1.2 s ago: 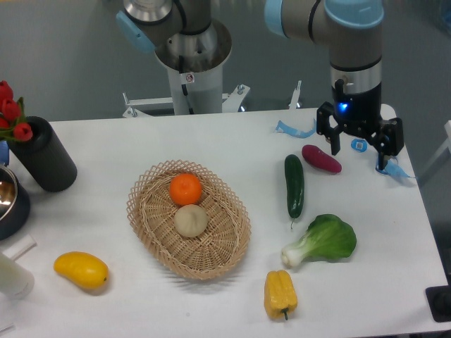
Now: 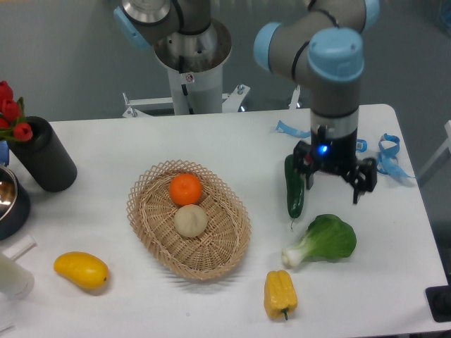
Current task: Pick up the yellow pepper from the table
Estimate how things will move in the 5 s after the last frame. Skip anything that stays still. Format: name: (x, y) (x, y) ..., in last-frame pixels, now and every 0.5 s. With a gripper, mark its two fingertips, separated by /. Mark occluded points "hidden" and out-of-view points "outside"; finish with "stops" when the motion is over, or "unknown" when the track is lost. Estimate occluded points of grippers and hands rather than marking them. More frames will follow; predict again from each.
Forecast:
yellow bell pepper: (280, 294) (280, 294) (280, 294) (280, 294) (280, 294) (280, 294) (280, 294) (279, 295) (291, 287) (299, 269) (299, 246)
gripper: (355, 199)/(312, 186) (336, 258)/(291, 253) (325, 281)/(282, 283) (312, 291)/(270, 291) (308, 297)/(266, 297) (304, 297)/(263, 297) (299, 299)/(258, 298) (287, 301)/(270, 301) (290, 302)/(281, 300) (305, 265)/(294, 262) (306, 251)/(295, 248)

